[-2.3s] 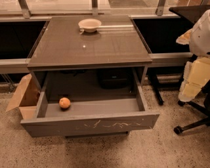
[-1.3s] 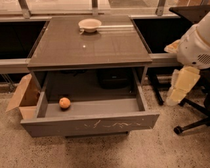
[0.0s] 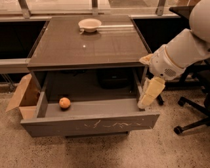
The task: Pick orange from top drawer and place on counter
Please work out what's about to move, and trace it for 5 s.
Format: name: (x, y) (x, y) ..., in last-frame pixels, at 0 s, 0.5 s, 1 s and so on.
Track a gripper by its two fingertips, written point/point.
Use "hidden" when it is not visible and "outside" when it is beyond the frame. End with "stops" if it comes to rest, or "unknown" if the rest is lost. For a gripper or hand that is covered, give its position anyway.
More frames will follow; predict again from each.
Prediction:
robot gripper: (140, 107)/(140, 60) (124, 106)/(121, 65) (107, 105)/(103, 71) (101, 107)/(97, 74) (99, 107)/(95, 76) (97, 107)/(94, 77) (86, 106)/(86, 77) (83, 105)/(85, 77) (78, 106)/(80, 77) (73, 108)/(75, 79) (68, 111)/(70, 81)

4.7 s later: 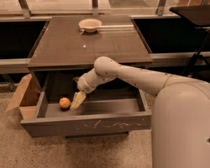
orange: (65, 103) (65, 103) (65, 103) (64, 102) (64, 99) (66, 94) (71, 85) (70, 83) (67, 77) (66, 73) (69, 65)
robot gripper: (72, 109)/(73, 79) (67, 112)/(69, 82) (65, 114)/(67, 84) (63, 109)/(64, 91) (62, 104)/(63, 92) (64, 99)/(64, 87) (69, 91)/(69, 79) (68, 89)/(67, 76) (64, 84)/(63, 70) (64, 80)/(62, 65) (67, 72)/(66, 57)

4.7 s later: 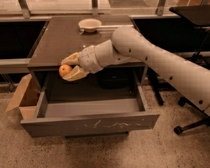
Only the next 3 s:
orange: (66, 71) (71, 62) (77, 52) (82, 46) (85, 45) (87, 44) (87, 44)
robot gripper: (63, 78)/(62, 63) (69, 68)/(69, 54) (74, 58)/(76, 46) (78, 51)/(81, 39) (81, 49)/(84, 38) (83, 50)/(88, 38) (83, 54)/(91, 35)

